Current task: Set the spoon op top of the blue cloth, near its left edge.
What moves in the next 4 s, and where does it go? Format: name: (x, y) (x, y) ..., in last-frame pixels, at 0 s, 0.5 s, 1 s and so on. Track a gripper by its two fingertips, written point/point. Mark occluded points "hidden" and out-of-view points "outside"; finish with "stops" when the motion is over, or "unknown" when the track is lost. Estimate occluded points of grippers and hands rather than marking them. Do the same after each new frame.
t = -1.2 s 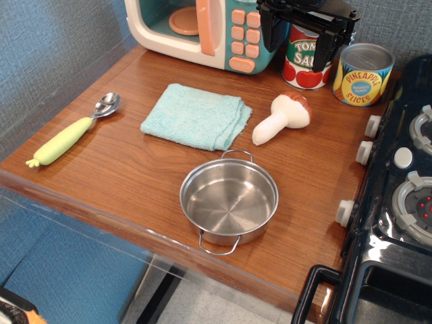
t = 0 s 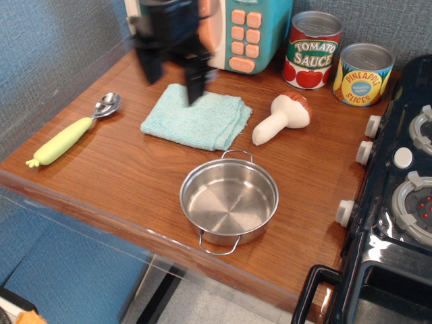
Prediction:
spoon with green handle: (73, 132) (73, 132) (73, 132) (75, 128) (85, 107) (95, 86) (156, 92) (180, 110) (180, 109)
black robot gripper: (153, 83)/(193, 105) (111, 102)/(151, 122) (69, 121)/(109, 139) (39, 132)/(77, 149) (55, 116)/(86, 129) (71, 100)/(96, 108) (133, 103)/(157, 111) (154, 112)/(184, 120) (159, 102)/(200, 114)

